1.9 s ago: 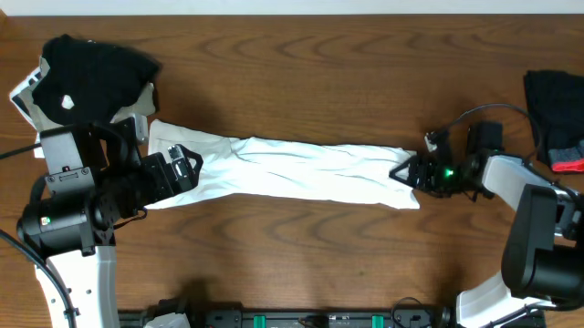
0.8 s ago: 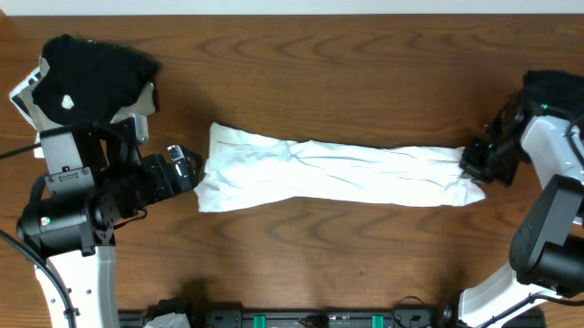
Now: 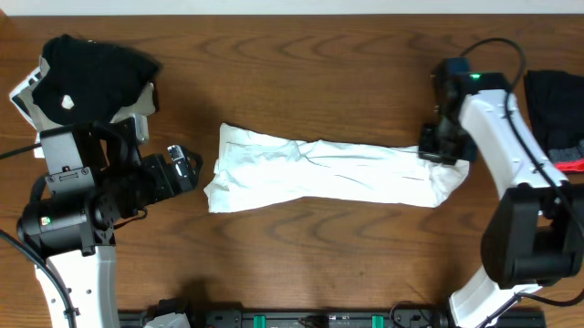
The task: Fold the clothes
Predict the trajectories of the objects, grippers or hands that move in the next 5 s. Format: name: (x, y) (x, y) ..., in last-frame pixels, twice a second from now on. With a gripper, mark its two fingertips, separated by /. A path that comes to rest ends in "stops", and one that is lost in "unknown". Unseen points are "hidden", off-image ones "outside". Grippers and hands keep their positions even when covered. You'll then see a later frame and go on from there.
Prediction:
white t-shirt with green print: (327, 171) (311, 171) (311, 171) (311, 171) (311, 171) (307, 171) (293, 171) stops
robot's right gripper: (437, 163)/(437, 163) (387, 161)/(387, 161) (361, 159)/(372, 160) (373, 149)/(384, 150) (395, 161)/(409, 162) (386, 167)/(386, 167) (354, 171)/(354, 171) (332, 161)/(338, 162) (316, 156)/(319, 157) (326, 160)/(330, 160) (368, 166)/(389, 169)

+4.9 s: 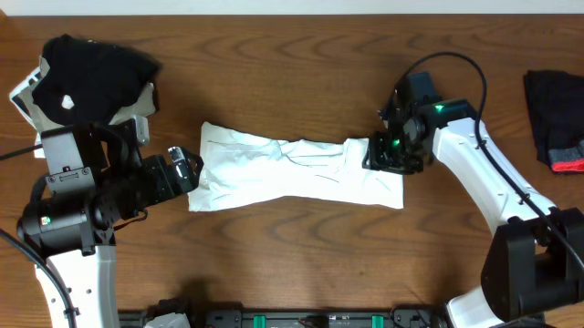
robot's right gripper: (366, 165)/(383, 168) (370, 161)/(391, 163) (347, 150)/(362, 150) (329, 158)/(329, 158) (366, 168)/(388, 169) (359, 182)/(378, 183) (343, 189)/(344, 189) (330, 186)/(337, 186) (330, 181)/(346, 182) (340, 155)/(371, 156) (347, 146)/(372, 150)

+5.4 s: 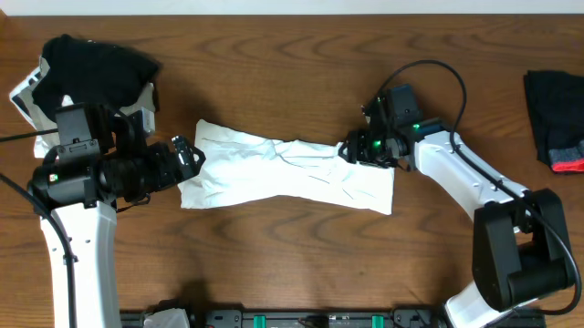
robot's left gripper: (164, 174)/(204, 157) (164, 174)/(204, 157) (164, 173)/(204, 157) (164, 159)/(202, 147) (159, 167)/(192, 151) (171, 173)/(200, 157) (176, 176)/(205, 159) (178, 176)/(205, 159) (190, 172)/(212, 154) (205, 178)/(222, 157) (215, 182)/(229, 165)
robot's right gripper: (341, 152)/(355, 155) (322, 158)/(326, 158) (328, 156)/(341, 158) (408, 145)/(444, 158) (408, 165)/(448, 174) stops

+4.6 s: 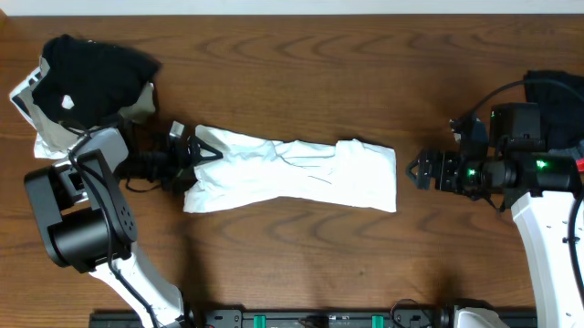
white t-shirt with green print: (288, 170) (297, 171) (309, 171) (297, 172) (262, 175) (269, 175) (277, 174) (284, 173) (291, 169) (300, 170) (301, 170)
robot's left gripper: (207, 179)/(223, 159) (221, 181)/(234, 167) (238, 180)/(239, 179) (228, 181)/(229, 180) (173, 187)/(174, 187) (175, 163)/(176, 162) (228, 167)/(229, 166) (236, 149)/(237, 148) (256, 143)/(257, 143) (277, 142)/(278, 141) (296, 148)/(297, 148)
robot's right gripper: (408, 169)/(448, 177) (408, 169)/(448, 177) (408, 169)/(448, 177) (408, 170)/(448, 178) (407, 170)/(448, 178) (407, 168)/(448, 176) (407, 168)/(449, 175) (406, 162)/(446, 169) (393, 160)/(427, 170) (381, 161)/(415, 170) (381, 161)/(415, 171)

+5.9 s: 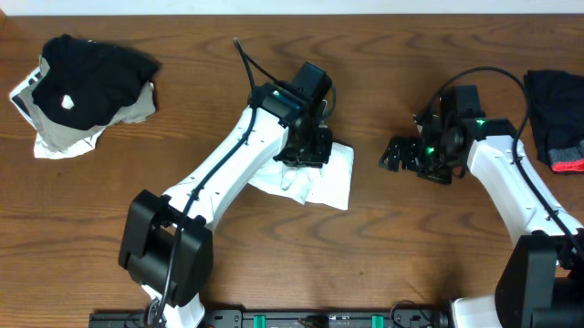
robot's left gripper: (312, 162)/(322, 163) (315, 160)/(328, 161) (287, 145)/(304, 145) (210, 145)/(244, 136) (218, 167)/(250, 159) stops
robot's right gripper: (381, 162)/(415, 172) (381, 162)/(415, 173) (371, 159)/(402, 169) (325, 169)/(353, 171) (298, 181)/(329, 177) (292, 175)/(324, 175) (303, 187)/(324, 189) (328, 178)/(328, 178) (307, 184)/(334, 185) (306, 189)/(329, 190) (319, 193)/(321, 193)

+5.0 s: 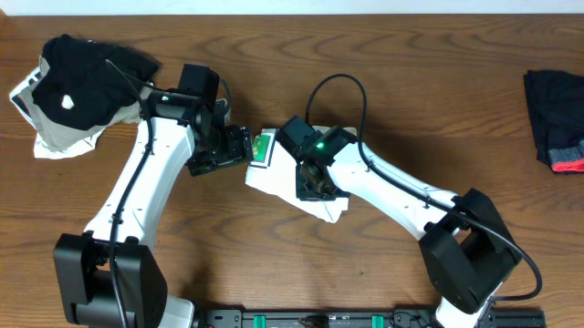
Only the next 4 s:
white t-shirt with green print: (306, 169) (312, 170) (319, 172) (321, 172) (321, 173) (322, 173) (321, 176) (312, 181) (306, 181)
robot's left gripper: (217, 166)/(252, 158) (217, 166)/(252, 158) (223, 165)/(257, 157) (249, 167)/(280, 165) (275, 159)/(276, 159) (300, 160)/(300, 160) (301, 171)/(301, 170) (289, 175)/(289, 175) (259, 179)/(263, 178)
robot's right gripper: (319, 193)/(321, 193) (354, 181)/(356, 181) (363, 181)/(382, 180) (341, 144)/(367, 144) (317, 123)/(318, 123) (306, 141)/(306, 141) (323, 132)/(323, 132) (327, 149)/(327, 149) (352, 141)/(352, 141)

